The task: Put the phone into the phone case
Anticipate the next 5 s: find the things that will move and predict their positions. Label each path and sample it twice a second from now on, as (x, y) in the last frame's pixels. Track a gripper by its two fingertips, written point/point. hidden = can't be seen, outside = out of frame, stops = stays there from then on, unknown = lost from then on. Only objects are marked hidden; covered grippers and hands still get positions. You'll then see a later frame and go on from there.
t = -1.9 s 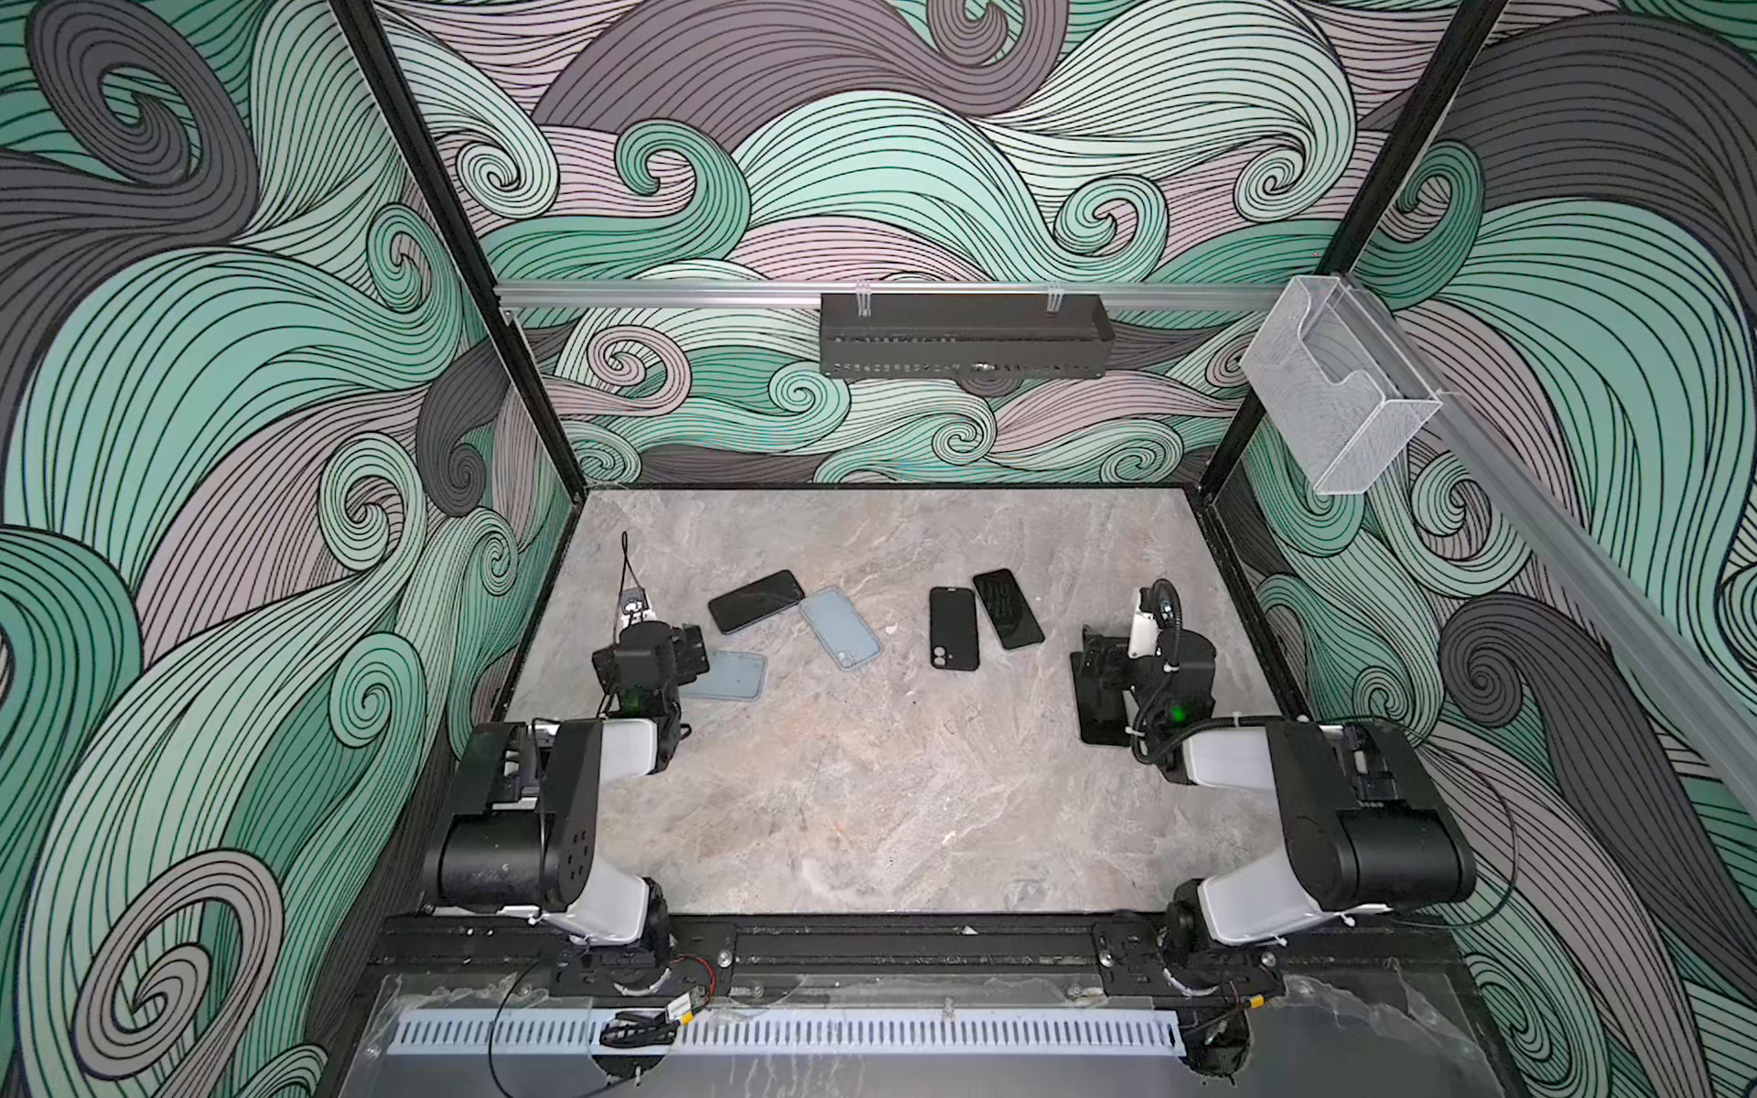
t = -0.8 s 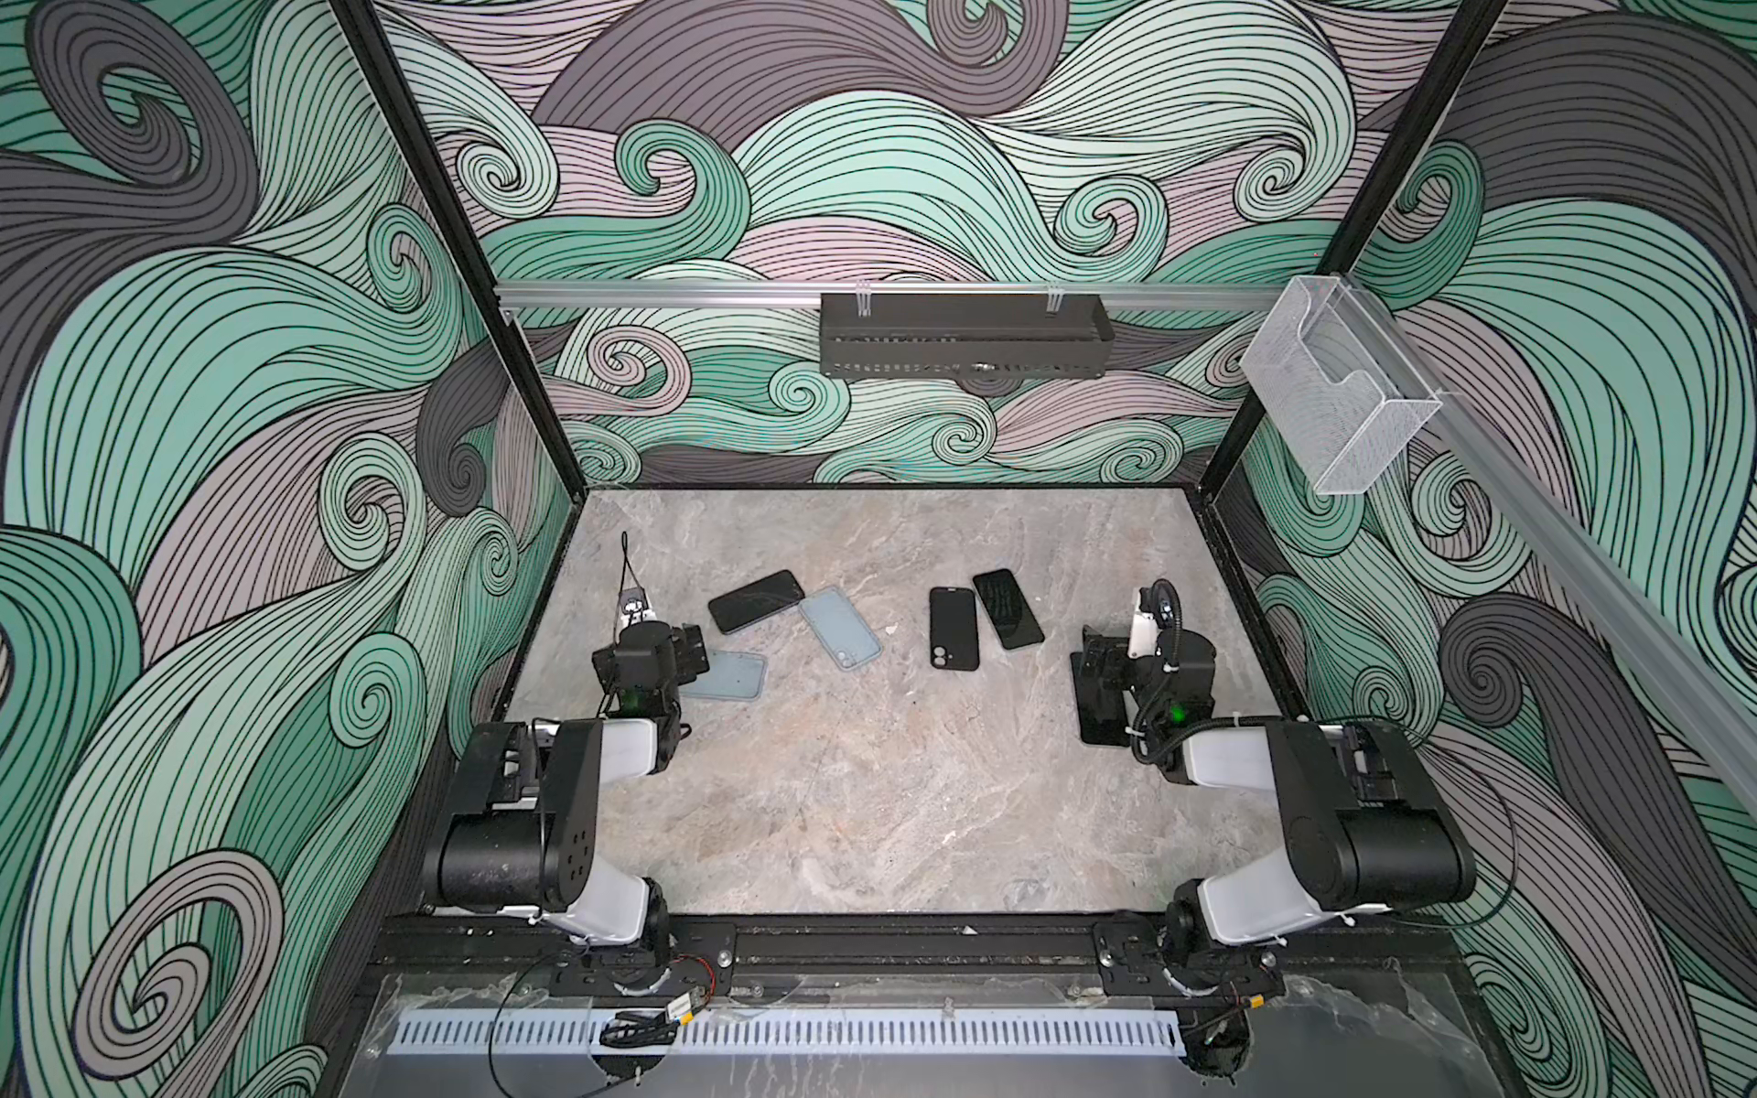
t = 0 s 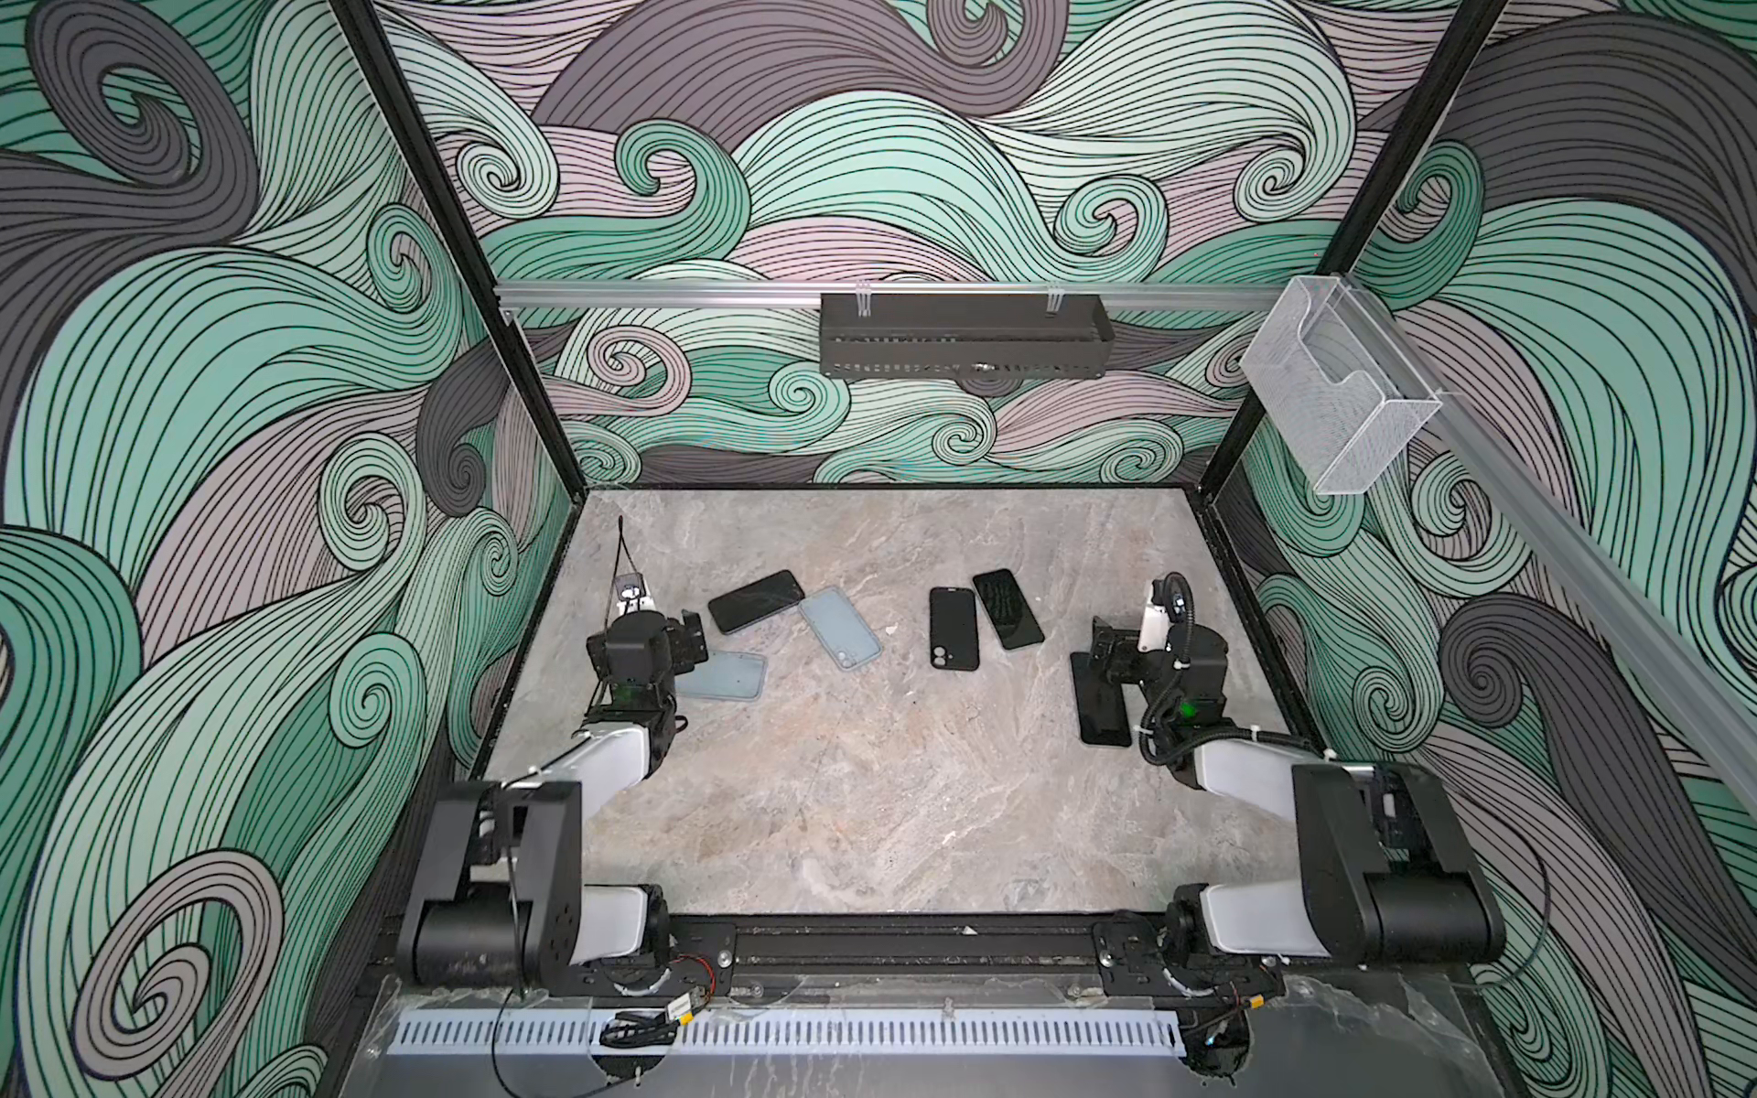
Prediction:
black phone case: (953, 629) (953, 629) (953, 629) (953, 629) (953, 629) (953, 629) (940, 659) (924, 697) (913, 725) stops
robot's left gripper: (614, 629)/(682, 614) (672, 604)/(742, 598) (798, 607)/(851, 611) (895, 615)/(930, 618) (920, 639)/(946, 642) (921, 651)/(936, 653) (921, 660)/(923, 661) (881, 696)/(882, 697) (876, 722)/(876, 723) (856, 707)/(875, 726) (836, 745)/(880, 743)
robot's right gripper: (1098, 620)/(1164, 623) (1099, 591)/(1168, 594) (1079, 620)/(1145, 619) (1080, 635)/(1147, 634) (1081, 634)/(1147, 634) (1081, 634)/(1148, 633) (1081, 637)/(1148, 637) (1075, 639)/(1139, 640) (1060, 649)/(1119, 649) (1019, 680)/(1072, 678) (988, 690)/(1033, 684)

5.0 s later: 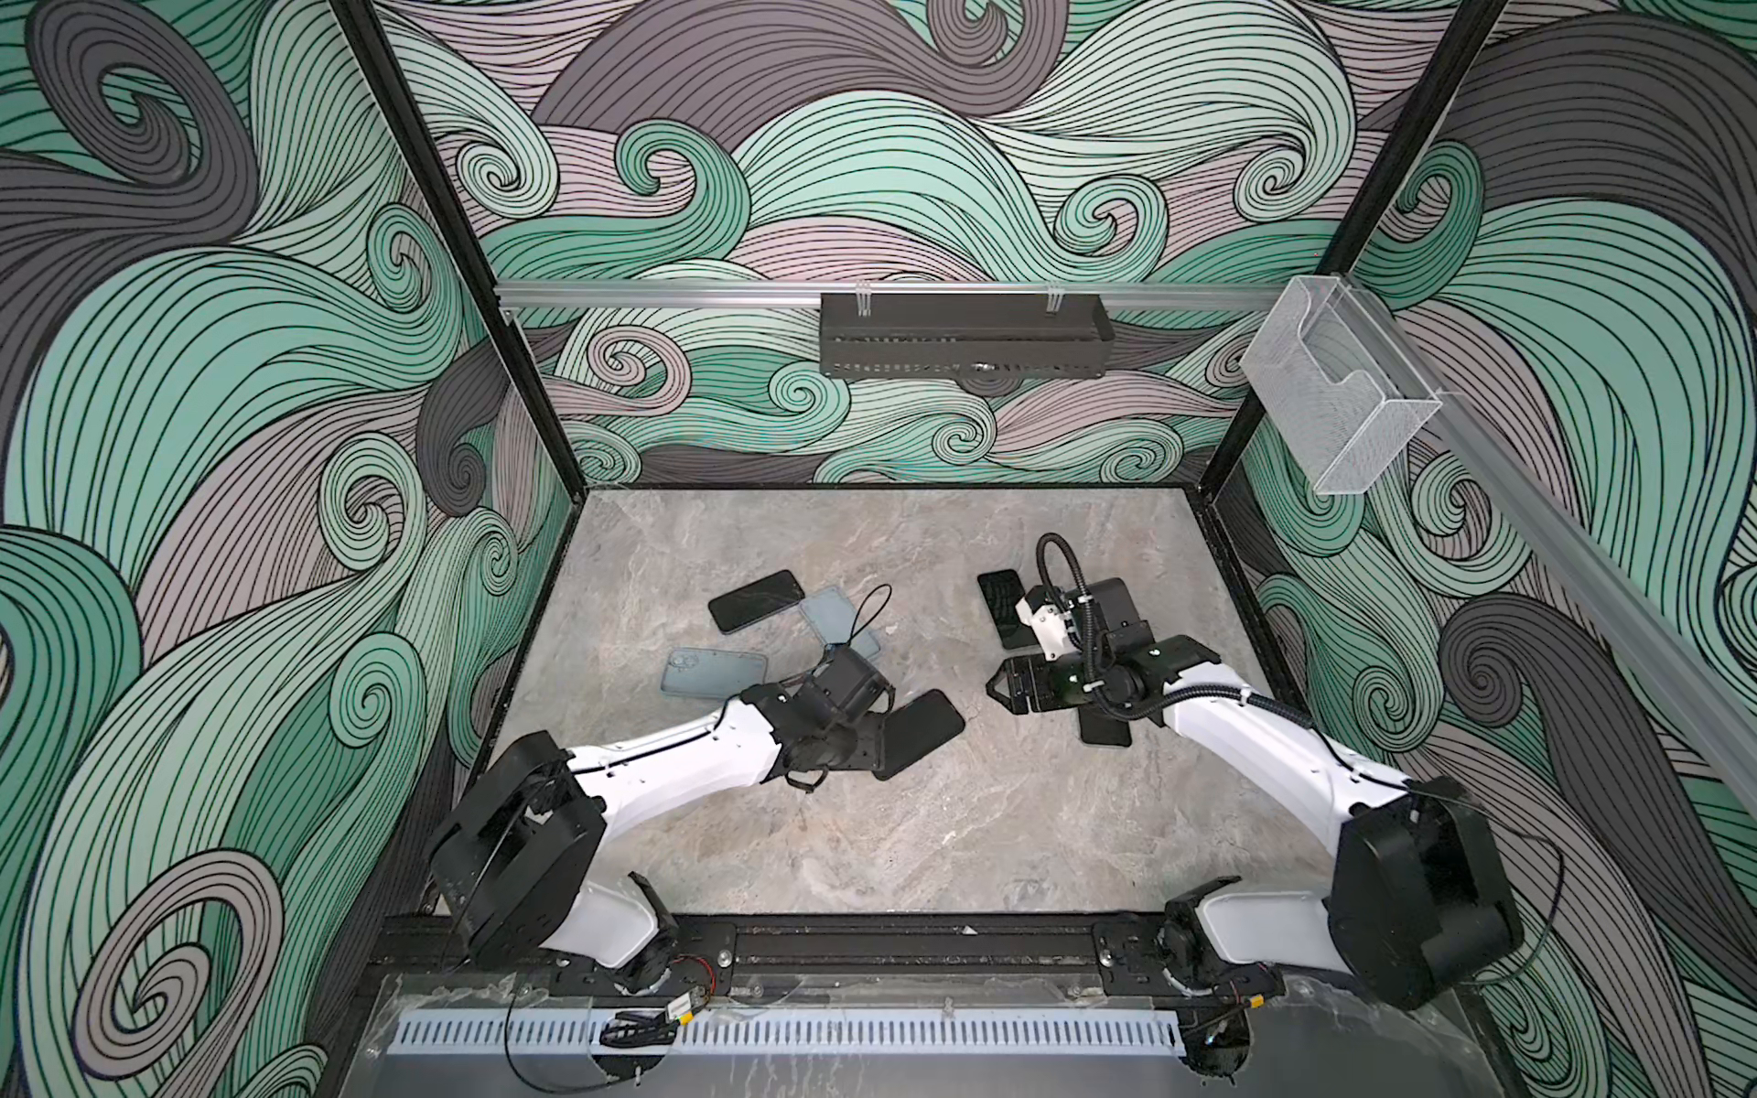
robot's left gripper: (836, 745)/(880, 743) (857, 753)/(890, 744) (852, 755)/(880, 746) (858, 743)/(879, 738) (833, 730)/(858, 724) (817, 744)/(844, 741) (832, 738)/(857, 735) (841, 726)/(865, 724) (814, 736)/(861, 732) (766, 720)/(828, 715) (756, 732)/(819, 728)
robot's right gripper: (988, 690)/(1033, 684) (953, 706)/(988, 702) (937, 714)/(970, 710) (931, 719)/(959, 715) (919, 743)/(947, 738) (916, 743)/(945, 739) (913, 747)/(942, 745) (918, 751)/(948, 749) (939, 740)/(980, 730) (974, 660)/(1030, 634) (1000, 635)/(1052, 618)

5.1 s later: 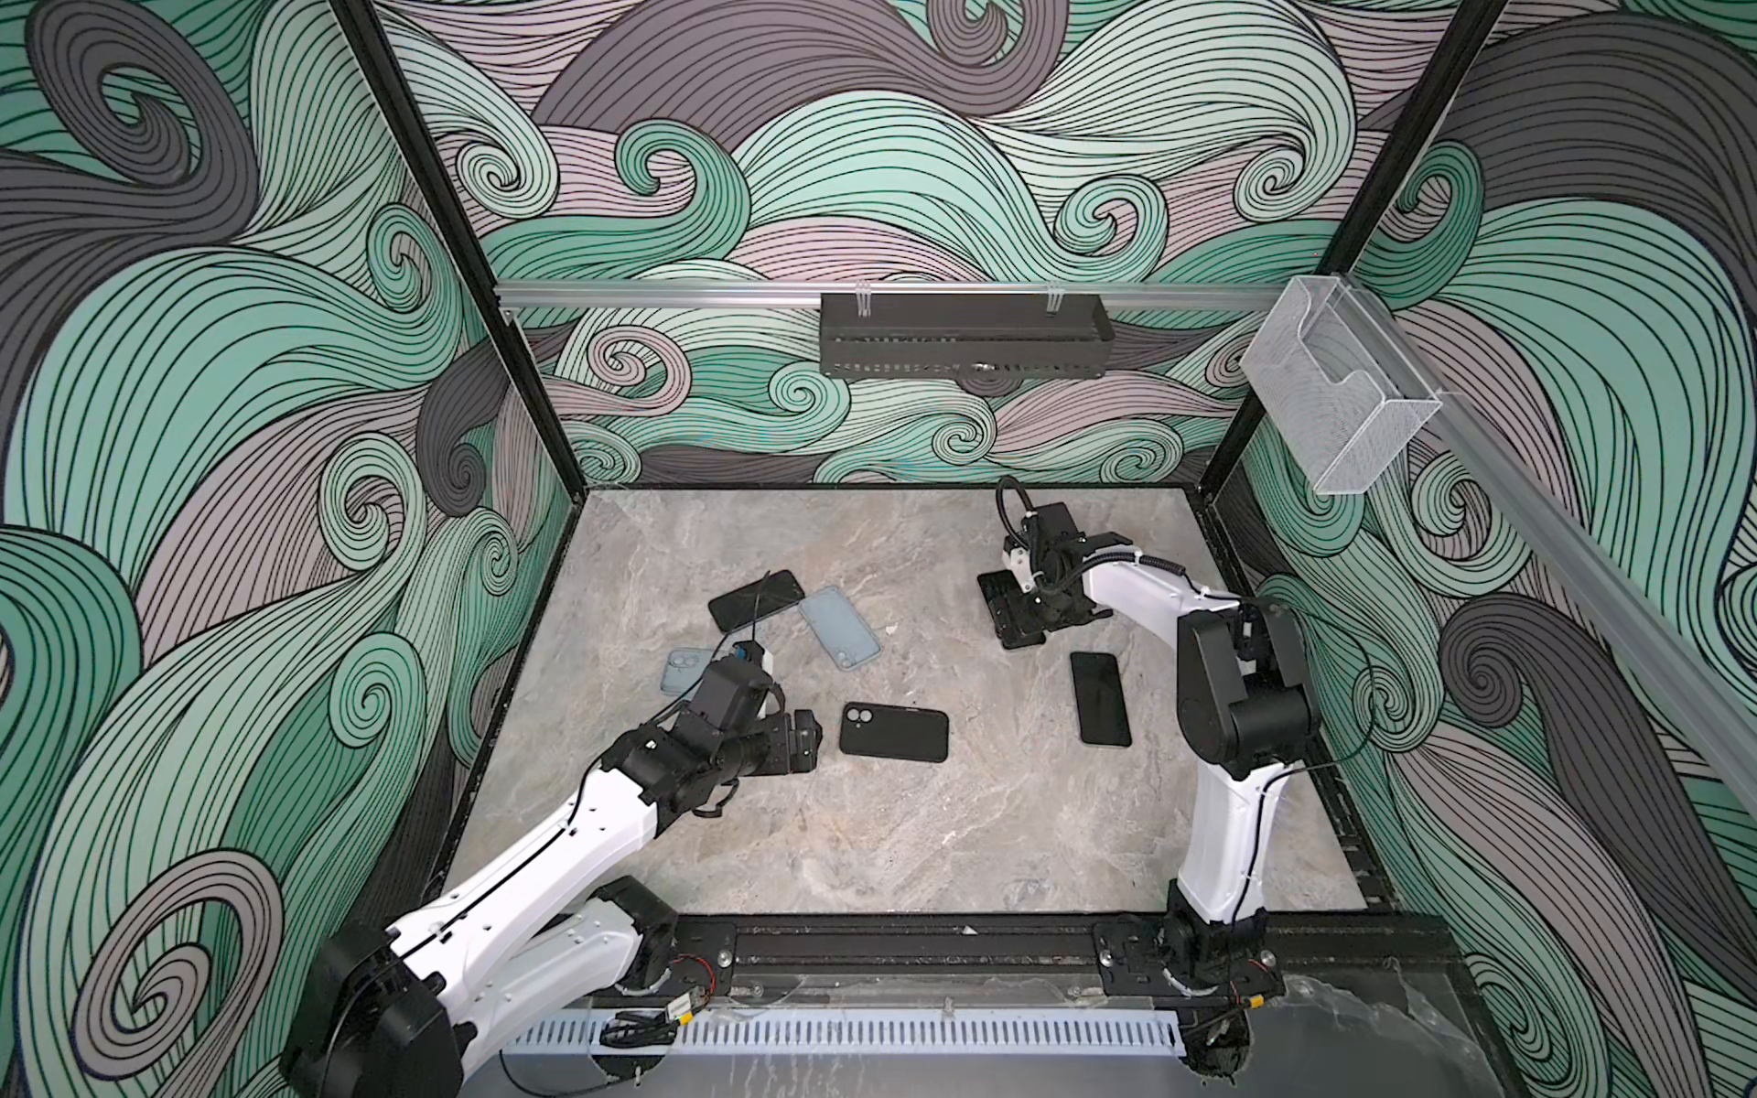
black-screened smartphone: (1007, 609) (1007, 609) (1007, 609) (1007, 609) (1006, 609) (997, 608) (978, 615) (943, 627) (913, 635) (905, 652) (899, 662)
robot's left gripper: (756, 737)/(820, 733) (758, 740)/(820, 737) (741, 732)/(806, 727) (737, 733)/(802, 728) (728, 735)/(795, 727) (728, 733)/(795, 722) (751, 716)/(814, 704) (803, 674)/(853, 663) (844, 656)/(877, 644) (850, 651)/(875, 640) (865, 646)/(875, 640)
robot's right gripper: (1000, 633)/(1051, 619) (994, 633)/(1042, 620) (998, 633)/(1041, 622) (999, 632)/(1038, 623) (998, 632)/(1037, 623) (991, 631)/(1030, 623) (969, 641)/(1006, 634) (935, 664)/(968, 650) (908, 675)/(939, 651) (907, 695)/(937, 668) (900, 709)/(929, 678)

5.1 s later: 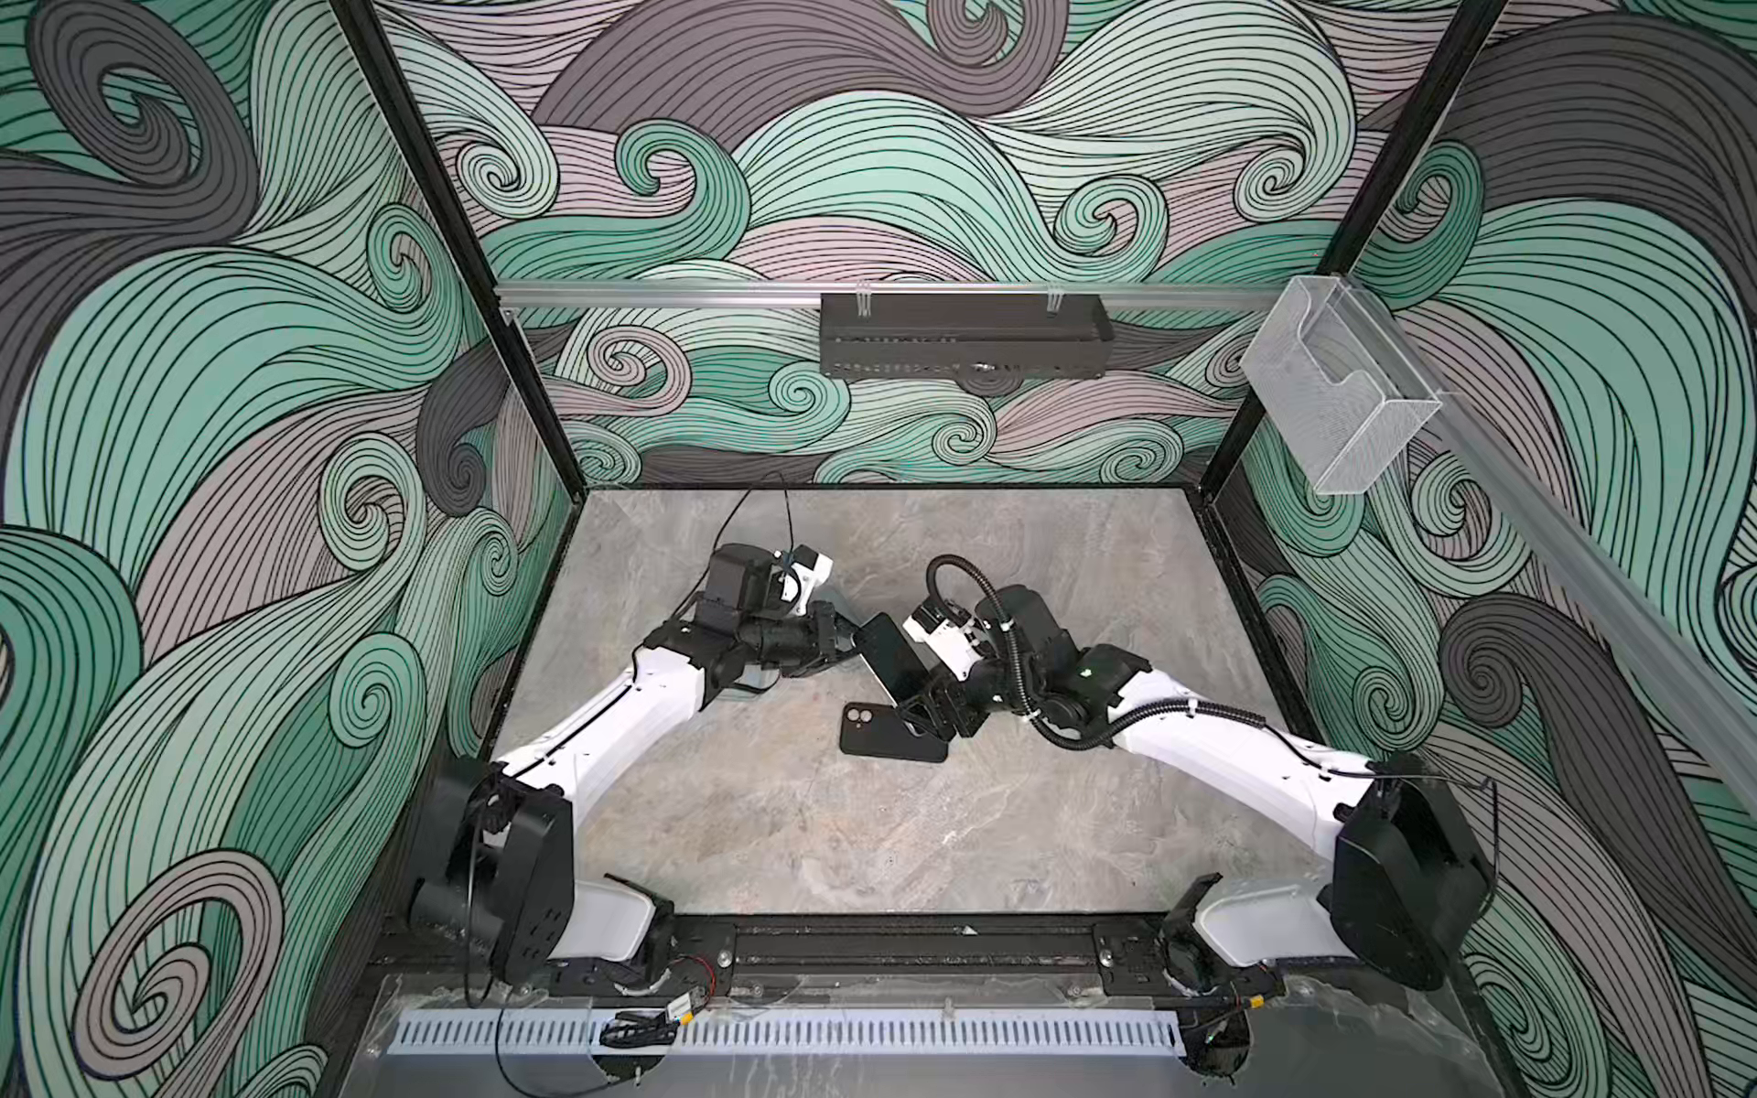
black-screened smartphone: (898, 664) (903, 659) (906, 631) (906, 601) (907, 583) (909, 574) (914, 583) (919, 592) (934, 663) (925, 705) (914, 716)
robot's left gripper: (869, 643)/(874, 641) (874, 635)/(876, 634) (869, 619)/(871, 618) (871, 583)/(872, 582) (864, 567)/(865, 567) (860, 561)/(860, 561) (857, 568)/(858, 566) (838, 602)/(852, 598) (804, 675)/(833, 668) (808, 711)/(834, 703) (819, 723)/(842, 716)
robot's right gripper: (900, 710)/(928, 679) (901, 715)/(938, 676) (933, 678)/(967, 664) (929, 640)/(944, 642) (934, 614)/(937, 616) (940, 600)/(940, 601) (940, 600)/(940, 601) (951, 612)/(952, 612) (959, 673)/(962, 673) (950, 709)/(954, 710) (939, 717)/(942, 719)

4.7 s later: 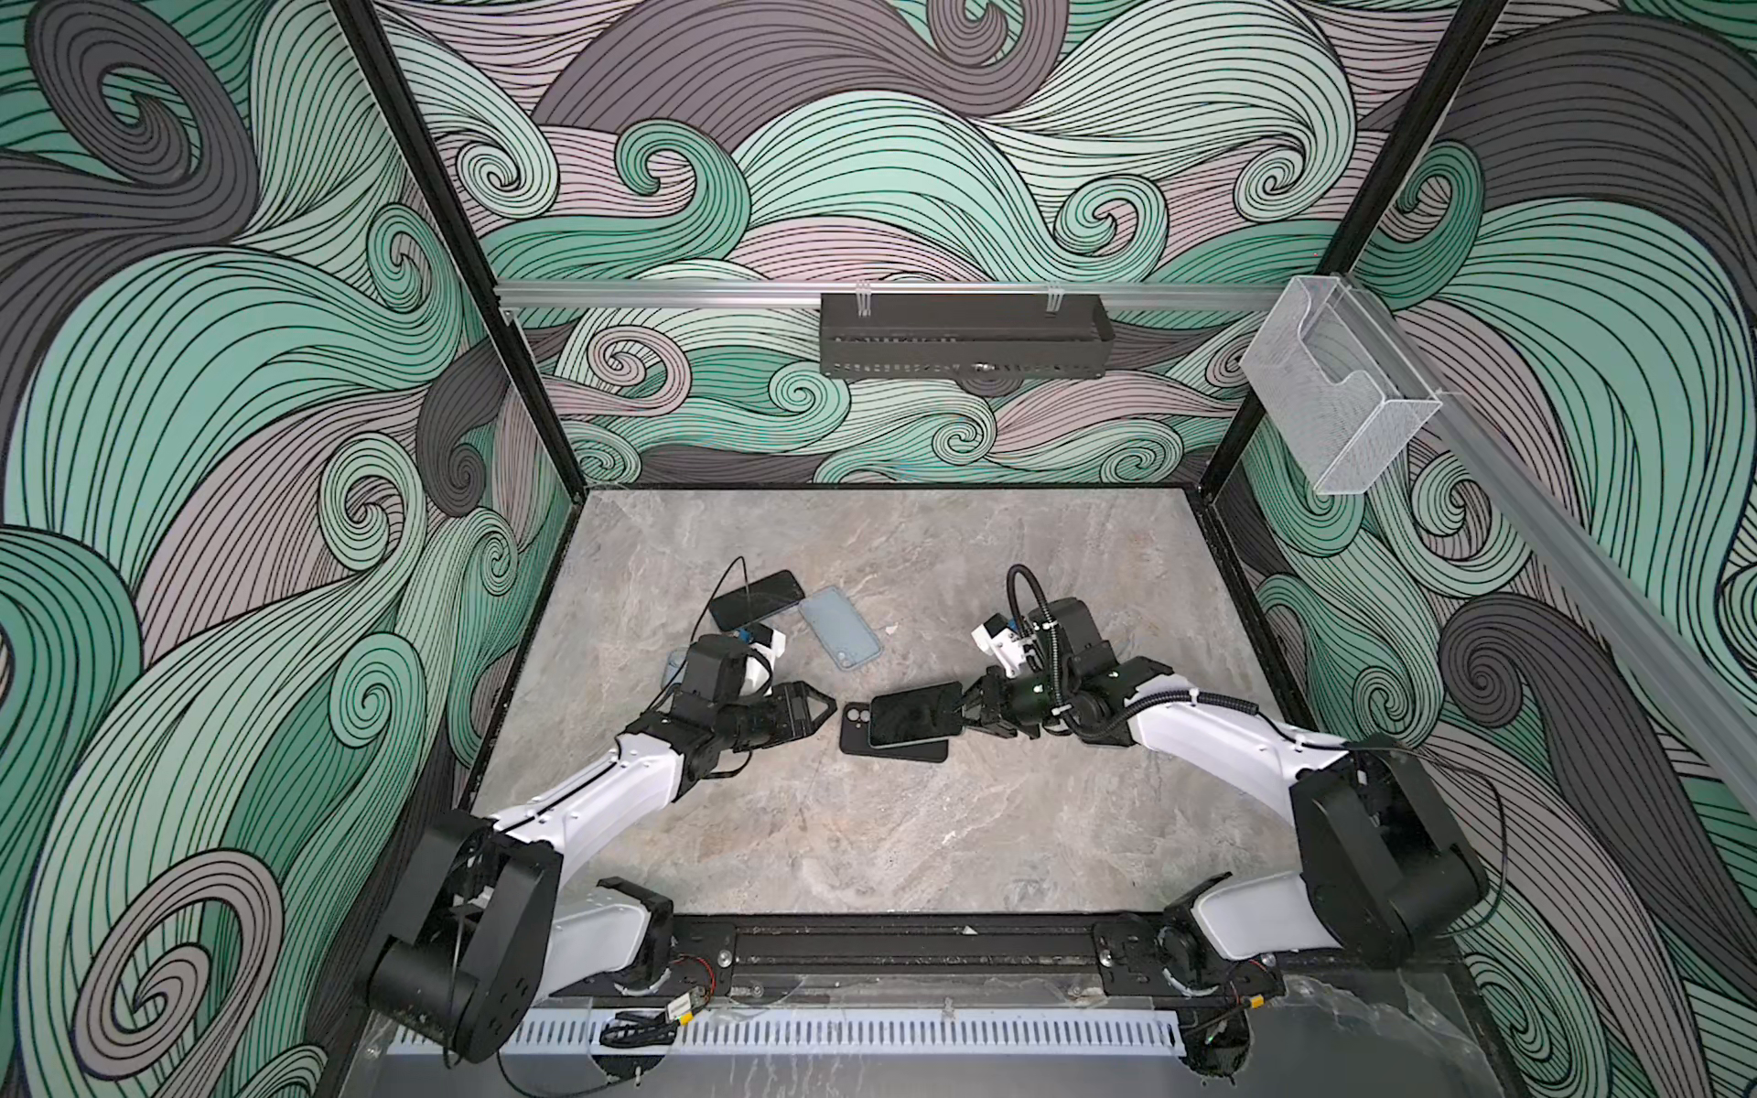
robot's left gripper: (810, 714)/(835, 706) (827, 731)/(849, 726) (835, 734)/(854, 729) (836, 736)/(854, 732) (838, 732)/(857, 727) (839, 730)/(856, 726) (845, 734)/(859, 731) (855, 741)/(869, 739) stops
robot's right gripper: (945, 716)/(948, 717) (937, 720)/(940, 722) (932, 721)/(934, 723) (927, 722)/(929, 724) (918, 721)/(920, 723) (920, 737)/(930, 743) (926, 729)/(946, 737) (942, 730)/(966, 735) stops

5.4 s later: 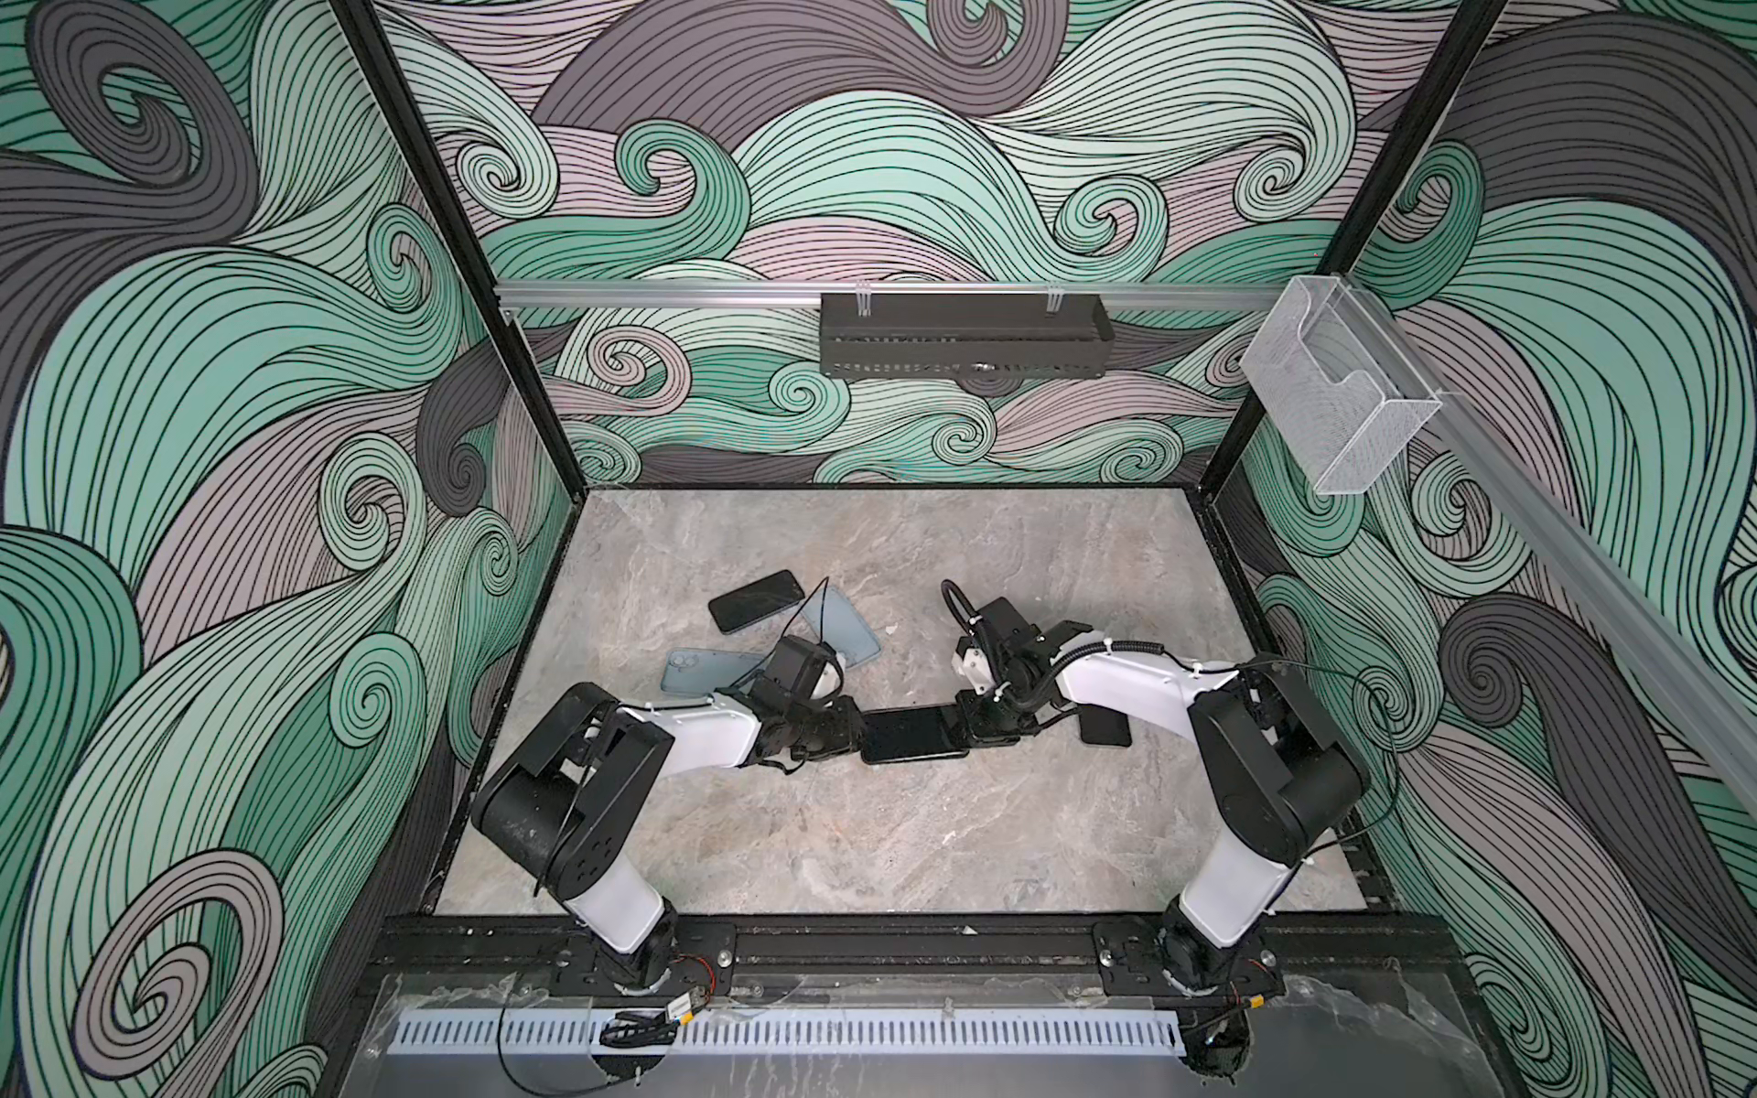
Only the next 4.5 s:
robot's right gripper: (960, 747)/(969, 746) (961, 749)/(969, 747) (961, 748)/(970, 745) (945, 731)/(956, 728) (959, 693)/(970, 691) (960, 706)/(969, 706) (961, 716)/(969, 715) stops

